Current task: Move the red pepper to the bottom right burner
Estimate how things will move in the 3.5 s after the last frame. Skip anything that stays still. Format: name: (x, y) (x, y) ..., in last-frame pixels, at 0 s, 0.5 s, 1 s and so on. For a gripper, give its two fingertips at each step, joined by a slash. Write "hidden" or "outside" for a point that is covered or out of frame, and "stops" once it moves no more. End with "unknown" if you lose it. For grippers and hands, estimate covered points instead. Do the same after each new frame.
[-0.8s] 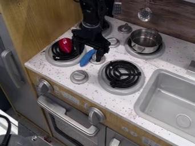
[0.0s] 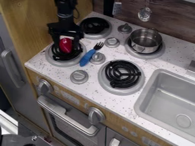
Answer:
red pepper: (66, 45) (65, 45) (66, 45) (66, 46) (67, 47) (82, 53) (107, 65) (127, 73)
black robot gripper: (57, 47)/(75, 49) (55, 46)/(73, 46) (56, 45)/(75, 45) (58, 51)/(76, 51) (58, 53)/(75, 53) (73, 59)/(90, 60) (98, 68)/(114, 71) (117, 76)/(134, 80)

